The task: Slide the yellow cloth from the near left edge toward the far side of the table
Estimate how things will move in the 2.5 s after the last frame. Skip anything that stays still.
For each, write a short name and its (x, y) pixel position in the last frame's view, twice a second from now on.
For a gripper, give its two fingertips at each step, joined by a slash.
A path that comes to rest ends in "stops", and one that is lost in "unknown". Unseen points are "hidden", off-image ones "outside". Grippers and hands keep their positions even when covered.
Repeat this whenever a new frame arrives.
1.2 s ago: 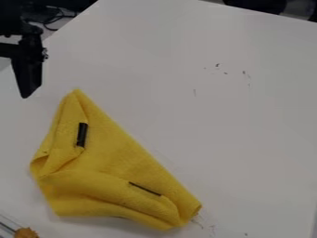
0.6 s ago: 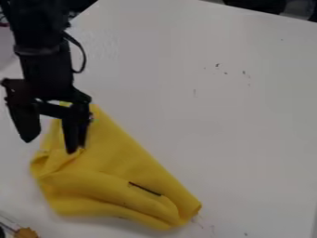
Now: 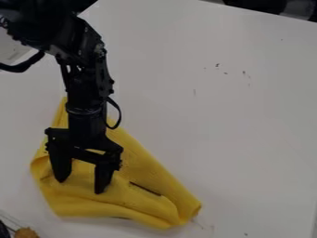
yellow cloth: (106, 172) (122, 146) (136, 117) (147, 91) stops
black robot gripper: (61, 181)/(99, 193) (85, 150)/(117, 160) (105, 120)/(135, 128) (116, 93)/(144, 100) (103, 58)/(134, 65) (104, 26)/(141, 34)

